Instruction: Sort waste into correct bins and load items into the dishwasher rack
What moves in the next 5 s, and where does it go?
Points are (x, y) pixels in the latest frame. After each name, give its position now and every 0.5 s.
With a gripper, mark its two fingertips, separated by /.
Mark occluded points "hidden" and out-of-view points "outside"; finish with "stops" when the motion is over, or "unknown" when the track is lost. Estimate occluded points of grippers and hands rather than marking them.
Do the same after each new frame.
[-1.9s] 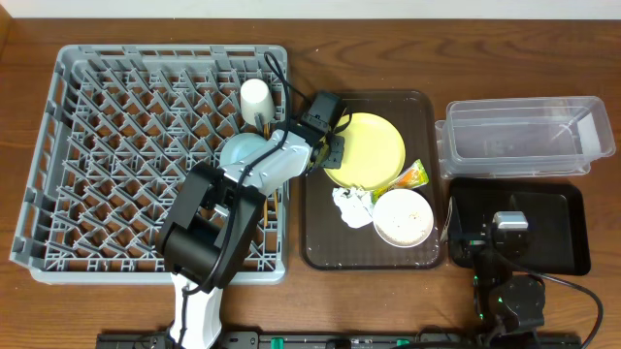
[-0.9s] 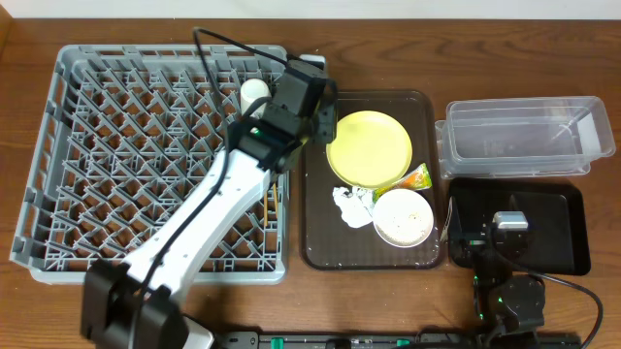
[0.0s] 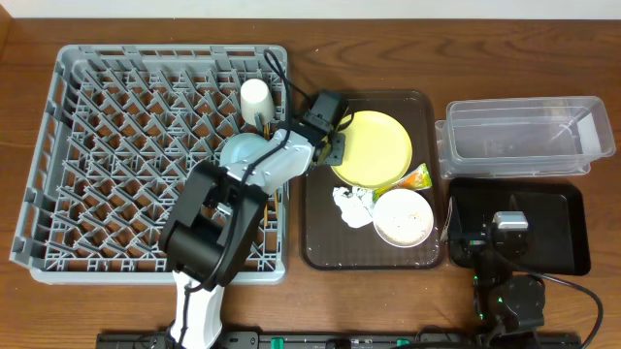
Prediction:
yellow plate: (371, 149) (371, 149) (371, 149) (371, 152) (330, 95) (250, 37) (171, 56) (194, 80) (221, 95) (212, 94) (209, 95)
robot's left gripper: (318, 147)/(335, 150) (326, 151)/(343, 154) (324, 151)/(343, 155) (331, 148)/(332, 148) (322, 98)/(323, 99) (215, 48)/(217, 49) (151, 57)/(152, 57) (176, 72)/(177, 73) (221, 71)/(231, 76) (224, 76)/(249, 83) (199, 97)/(242, 93)

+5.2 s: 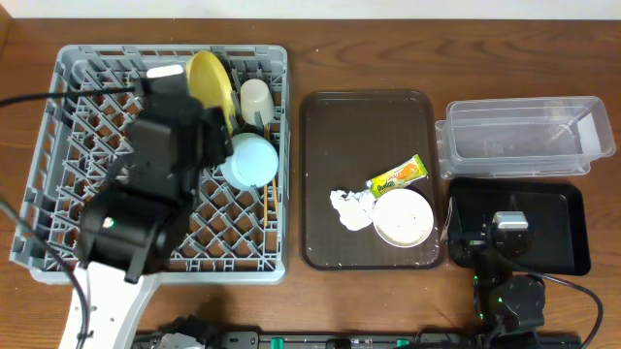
robot's left gripper: (165, 120)/(215, 111) (154, 152)/(211, 143) stops
robot's right gripper: (453, 198)/(508, 198) (453, 198)/(508, 198) (451, 199)/(505, 197) (425, 206)/(455, 204) (440, 193)/(472, 206) (413, 178)/(454, 198) (340, 191)/(364, 191) (359, 192)/(364, 192) (365, 212)/(374, 212) (370, 223)/(379, 223) (374, 226)/(377, 226)

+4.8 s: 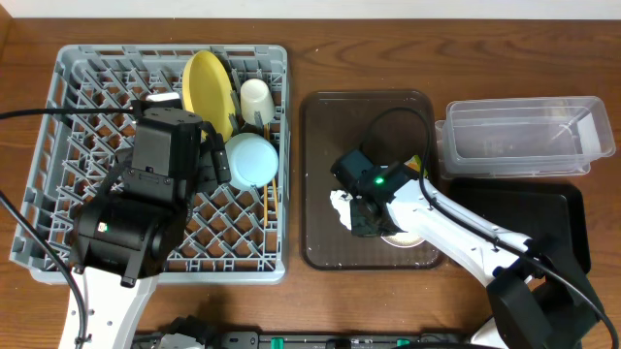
white bowl: (403, 217) (404, 218) (408, 226) (450, 223) (493, 221) (524, 216) (508, 206) (499, 215) (507, 222) (517, 211) (527, 196)
leftover rice: (404, 218) (404, 218) (408, 226) (450, 224) (493, 222) (527, 221) hidden (499, 234) (504, 249) (506, 249) (506, 242)
robot's right gripper: (373, 226)/(379, 226) (373, 226)/(378, 225) (379, 229)/(379, 229) (384, 224)/(384, 224) (442, 205)/(442, 205) (512, 196)/(512, 196) (494, 196)/(494, 196) (499, 205)/(499, 205) (514, 220)/(514, 220) (522, 208)/(522, 208) (533, 199)/(533, 199)

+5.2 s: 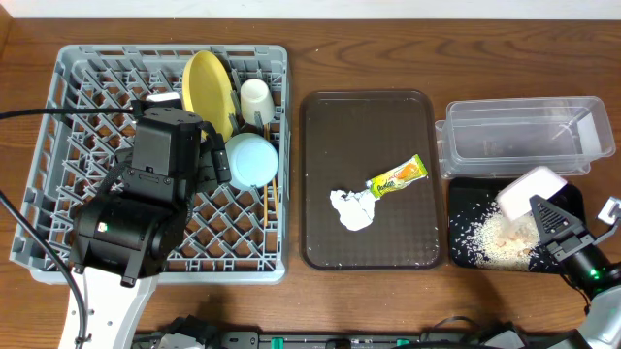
white bowl: (531, 193) (533, 192) (531, 193) (530, 194) (503, 194) (462, 207) (424, 226) (426, 227) (415, 218) stops
robot's right gripper: (535, 198)/(535, 198) (539, 195)/(539, 195) (539, 195)/(539, 195) (538, 196)/(538, 196) (521, 192)/(521, 192) (445, 196)/(445, 196) (407, 225)/(407, 225) (401, 227)/(401, 227) (392, 220)/(410, 221) (485, 254)/(485, 254) (539, 305)/(539, 305)

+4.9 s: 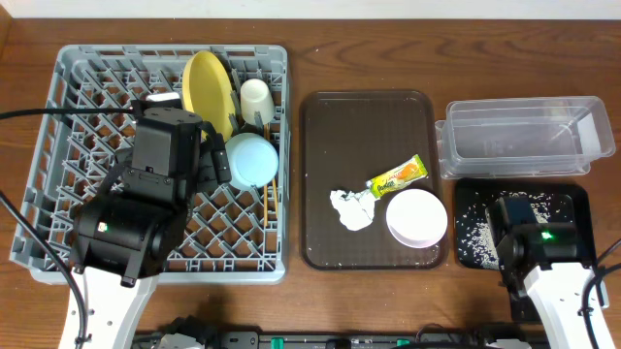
robot's right gripper: (539, 306)/(539, 306) (541, 293)/(541, 293) (556, 294)/(556, 294) (556, 299)/(556, 299) (550, 284)/(550, 284) (546, 273)/(546, 273) (543, 268)/(543, 268) (543, 277)/(543, 277) (497, 215)/(503, 220) (436, 207)/(475, 219) (435, 208)/(476, 220)

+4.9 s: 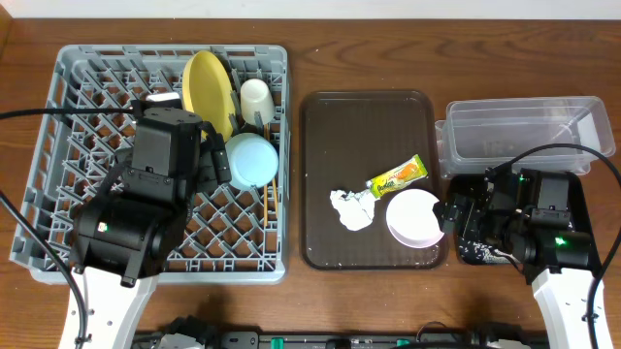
crumpled white napkin: (353, 209) (353, 209) (353, 209) (353, 209) (353, 209) hidden hidden hidden (535, 126) hidden (510, 139)
robot's left gripper: (153, 153)/(212, 144) (154, 143)/(213, 133) stops
robot's right gripper: (435, 208)/(476, 220) (436, 208)/(477, 220) (436, 208)/(477, 220) (410, 194)/(438, 200) (343, 196)/(355, 194) (339, 206)/(362, 201) (341, 214)/(347, 213) (394, 134)/(394, 134) (509, 121)/(509, 121) (487, 116)/(529, 137) (431, 106)/(456, 115)

